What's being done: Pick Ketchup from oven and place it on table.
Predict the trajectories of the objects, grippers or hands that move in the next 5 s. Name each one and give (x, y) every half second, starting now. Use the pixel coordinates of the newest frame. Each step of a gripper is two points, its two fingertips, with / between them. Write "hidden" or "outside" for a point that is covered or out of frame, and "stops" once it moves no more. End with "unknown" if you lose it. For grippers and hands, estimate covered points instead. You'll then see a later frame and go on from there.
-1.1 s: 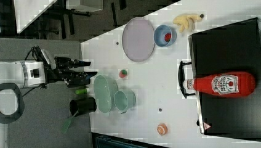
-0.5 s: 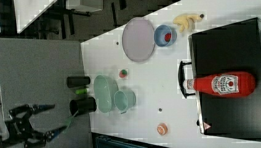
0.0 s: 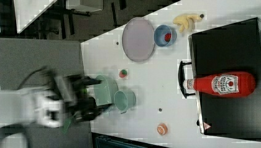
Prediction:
red ketchup bottle: (223, 85) (223, 85) (224, 84) (225, 84) (223, 82) (195, 76) (129, 61) (116, 64) (138, 77) (151, 80) (159, 82)
black robot gripper: (101, 81)/(112, 105) (161, 72)/(170, 99) (190, 70)/(196, 96) (206, 70)/(209, 94) (216, 71)/(218, 92) (188, 68)/(192, 87) (126, 57)/(134, 71) (115, 61)/(123, 72) (136, 75)/(144, 85) (146, 75)/(154, 86) (146, 70)/(154, 83)

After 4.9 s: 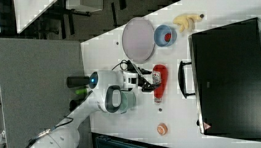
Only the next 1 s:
black robot gripper: (152, 73)/(160, 85) (126, 61)/(135, 75) (103, 61)/(113, 77)

